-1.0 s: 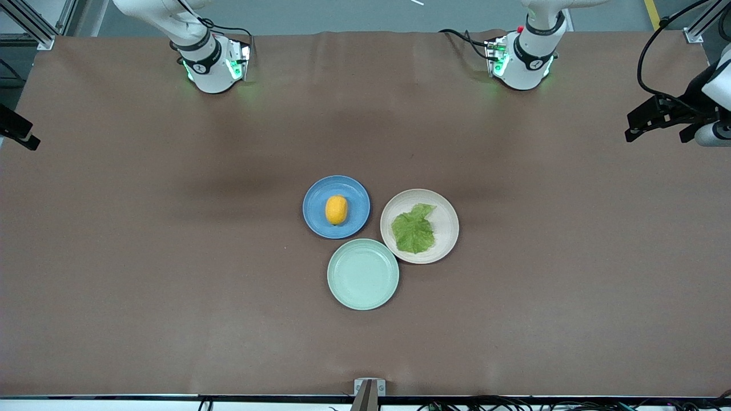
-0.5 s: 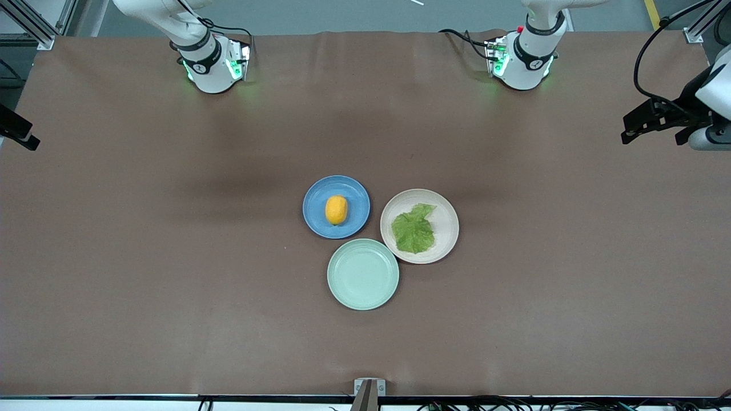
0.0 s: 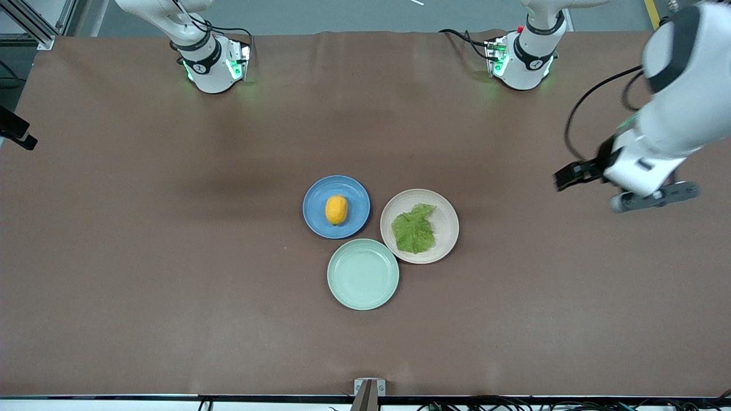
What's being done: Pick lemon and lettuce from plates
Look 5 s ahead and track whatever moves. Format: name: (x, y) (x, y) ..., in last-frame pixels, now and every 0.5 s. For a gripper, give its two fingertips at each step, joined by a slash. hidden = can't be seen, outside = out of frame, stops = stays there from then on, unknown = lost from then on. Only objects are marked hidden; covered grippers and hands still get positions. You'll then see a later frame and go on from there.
yellow lemon: (336, 210) (336, 210) (336, 210) (336, 210) (336, 210) (336, 210) (336, 210) (311, 210) (182, 211) (158, 216) (151, 221)
green lettuce leaf: (413, 229) (413, 229) (413, 229) (413, 229) (413, 229) (409, 231) (440, 237) (520, 242) (526, 250) stops
robot's left gripper: (559, 187)/(600, 180) (473, 222)/(500, 202) (433, 231)/(451, 208) (426, 238)/(433, 214) (423, 237)/(426, 218) (423, 231)/(423, 230) (457, 238)/(458, 237) (535, 247)/(535, 245) (540, 257)/(550, 241) (586, 250)/(613, 224) (610, 216)/(654, 204)
robot's right gripper: outside/(33, 145) (31, 148)/(80, 150) (163, 182)/(205, 180) (278, 207)/(313, 209) (311, 212)/(342, 213) (317, 214)/(347, 215) (327, 209)/(347, 209) (303, 205)/(323, 206) (169, 206)/(192, 207) (120, 217)/(140, 217) (139, 219)/(158, 219)

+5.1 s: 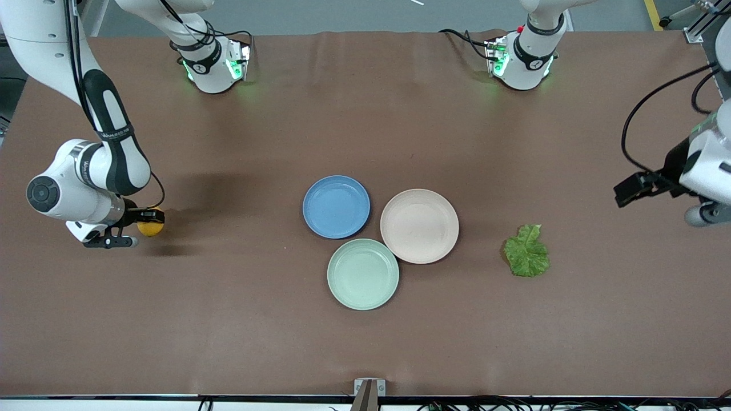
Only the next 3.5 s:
robot's left gripper: (619, 205)/(667, 196) (640, 158)/(689, 151) (633, 150)/(681, 143) (629, 150)/(677, 144) (623, 146)/(670, 142) stops
robot's right gripper: (141, 220)/(160, 220) (149, 224)/(167, 223) (129, 230)/(159, 229) (97, 211)/(130, 209) (77, 169)/(118, 167) (32, 133)/(83, 131) (21, 145)/(73, 145) (21, 155)/(73, 157)

